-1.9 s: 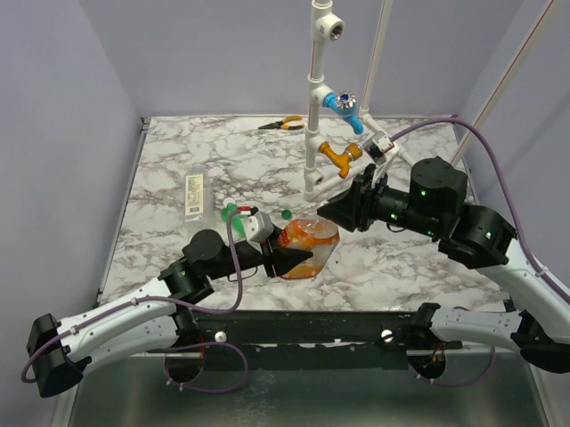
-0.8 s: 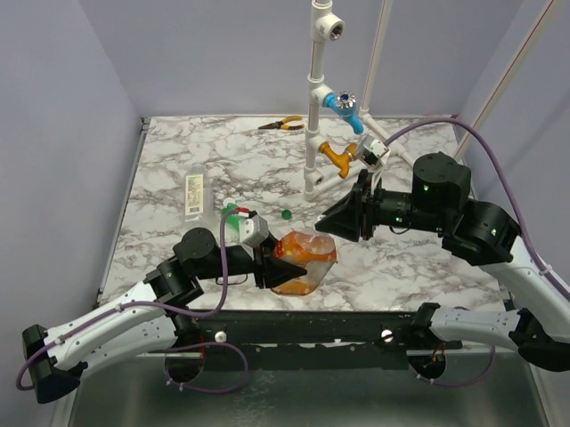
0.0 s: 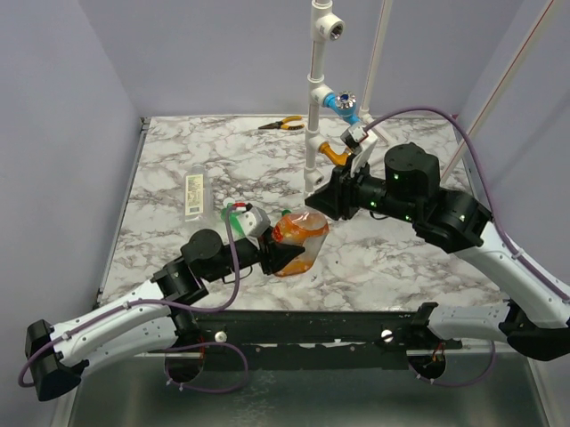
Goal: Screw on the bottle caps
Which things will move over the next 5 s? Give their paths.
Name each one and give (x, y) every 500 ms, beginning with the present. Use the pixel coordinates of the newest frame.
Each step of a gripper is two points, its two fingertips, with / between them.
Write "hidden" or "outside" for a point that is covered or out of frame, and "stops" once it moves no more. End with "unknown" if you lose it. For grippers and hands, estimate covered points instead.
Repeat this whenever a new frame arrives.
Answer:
orange-label plastic bottle: (300, 242) (299, 231) (300, 221) (297, 217) (294, 217) (296, 221) stops
robot's left gripper: (299, 238)/(305, 247) (297, 227)/(304, 236) (297, 215)/(305, 224) (292, 210)/(301, 218) (290, 212)/(299, 219) (292, 216)/(301, 224) stops
robot's right gripper: (308, 199)/(313, 194) (307, 190)/(313, 186) (307, 180)/(314, 178) (301, 173)/(309, 172) (300, 175)/(308, 174) (302, 180)/(310, 179) (302, 182)/(310, 182) stops

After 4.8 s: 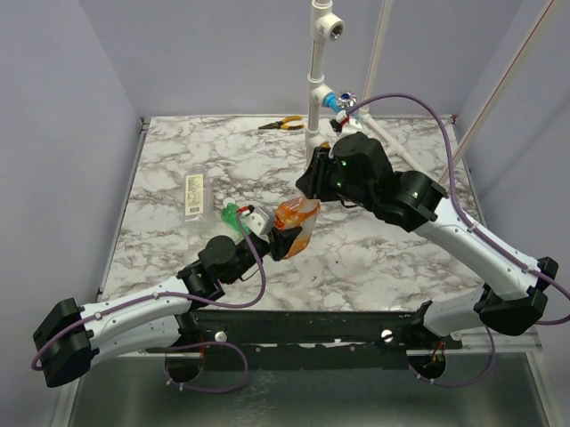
orange-label plastic bottle: (296, 226) (295, 224) (295, 222) (294, 220) (288, 214) (279, 212) (270, 211) (270, 214) (272, 216) (275, 222) (278, 229)
robot's left gripper: (293, 219)/(302, 226) (294, 215)/(303, 223) (294, 213)/(303, 221) (294, 212)/(303, 220) (287, 211)/(296, 218) (279, 209)/(288, 215) (270, 209)/(280, 215) (269, 210)/(279, 217) (270, 213)/(280, 218) (271, 229)/(281, 232) (274, 230)/(284, 233)
robot's right gripper: (300, 182)/(311, 182) (296, 184)/(313, 183) (294, 185)/(321, 183) (296, 183)/(322, 179) (353, 204)/(375, 208) (373, 259)/(388, 266) (366, 251)/(373, 254) (362, 248)/(366, 249) (344, 246)/(344, 246) (321, 252)/(321, 252) (325, 258)/(327, 262)

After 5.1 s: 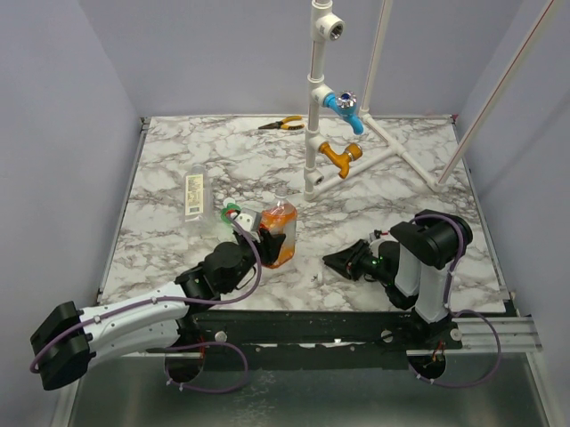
orange-label plastic bottle: (279, 230) (273, 231) (267, 232) (262, 233) (259, 234) (259, 235) (260, 235) (261, 234) (268, 238) (277, 242) (259, 224)
robot's left gripper: (275, 230)/(284, 234) (272, 235)/(281, 238) (259, 234)/(269, 236) (256, 234)/(266, 235) (256, 235)/(266, 236) (256, 235)/(266, 237) (256, 235)/(266, 237) (258, 235)/(268, 237) (261, 235)/(271, 236) (273, 247)/(282, 249) (264, 215)/(275, 216)
robot's right gripper: (326, 258)/(327, 262) (327, 256)/(329, 260) (298, 299)/(313, 302) (311, 317)/(328, 320) (301, 312)/(319, 315) (301, 314)/(311, 315) (310, 295)/(318, 298) (311, 267)/(314, 274) (310, 260)/(312, 270) (313, 252)/(316, 264) (298, 245)/(310, 250)

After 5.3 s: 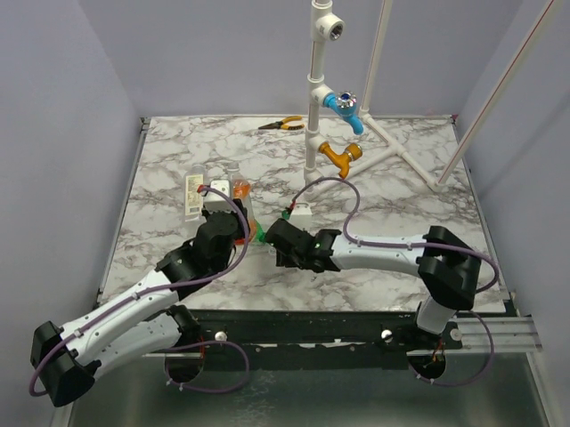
orange-label plastic bottle: (240, 206) (230, 206) (230, 206) (239, 212) (260, 223) (281, 233) (297, 239) (305, 244) (308, 243) (311, 243) (314, 244)
robot's left gripper: (234, 209)/(245, 208) (221, 209)/(233, 208) (223, 209)/(234, 209) (229, 212)/(240, 213) (249, 219)/(259, 225) (275, 231)/(282, 239) (300, 237)/(306, 248) (301, 238)/(308, 248) (304, 237)/(311, 248) (309, 236)/(315, 246) (311, 237)/(317, 247)
robot's right gripper: (280, 254)/(292, 254) (270, 249)/(283, 246) (268, 252)/(280, 249) (275, 252)/(283, 250) (297, 235)/(304, 234) (329, 204)/(335, 204) (323, 190)/(329, 190) (331, 203)/(337, 202) (330, 211)/(336, 210) stops

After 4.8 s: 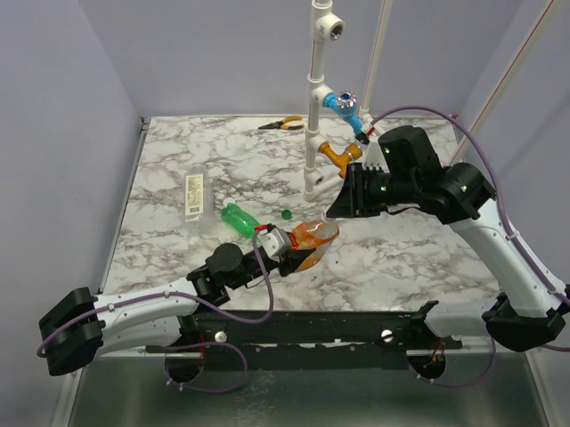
robot's left gripper: (310, 237)/(316, 247) (313, 236)/(319, 246) (315, 236)/(321, 246) (316, 240)/(322, 251) (315, 237)/(321, 248) (317, 234)/(324, 244) stops
robot's right gripper: (330, 214)/(336, 213) (331, 215)/(338, 214) (332, 215)/(340, 214) (337, 224)/(344, 222) (334, 220)/(342, 219) (334, 215)/(341, 214) (332, 213)/(343, 212) (328, 215)/(342, 213) (324, 216)/(345, 213) (329, 213)/(348, 211) (331, 211)/(349, 208)

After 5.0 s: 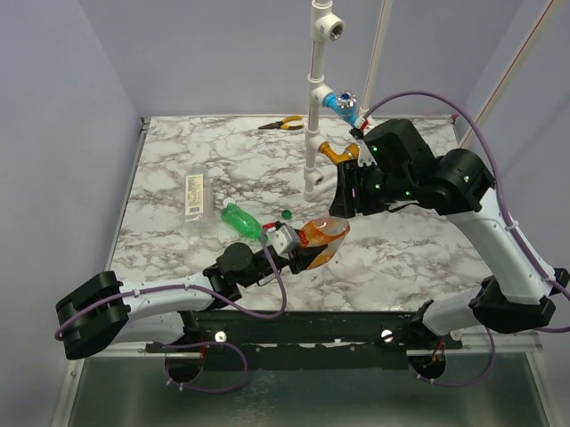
orange-label plastic bottle: (323, 241) (322, 240) (323, 242) (323, 243) (322, 244) (322, 244) (319, 240) (317, 231) (316, 228) stops
robot's left gripper: (321, 234)/(328, 244) (321, 234)/(327, 244) (321, 236)/(327, 246) (321, 237)/(327, 247) (320, 237)/(327, 247) (319, 237)/(326, 247) (316, 232)/(323, 242) (314, 224)/(321, 234) (313, 222)/(321, 231) (314, 217)/(322, 226) (315, 216)/(323, 225)
robot's right gripper: (331, 211)/(349, 208) (337, 207)/(353, 204) (332, 206)/(345, 203) (335, 210)/(348, 206) (334, 212)/(345, 209) (335, 214)/(343, 212) (335, 214)/(343, 213) (330, 205)/(339, 206) (328, 203)/(338, 205) (316, 215)/(328, 217) (311, 213)/(334, 218)

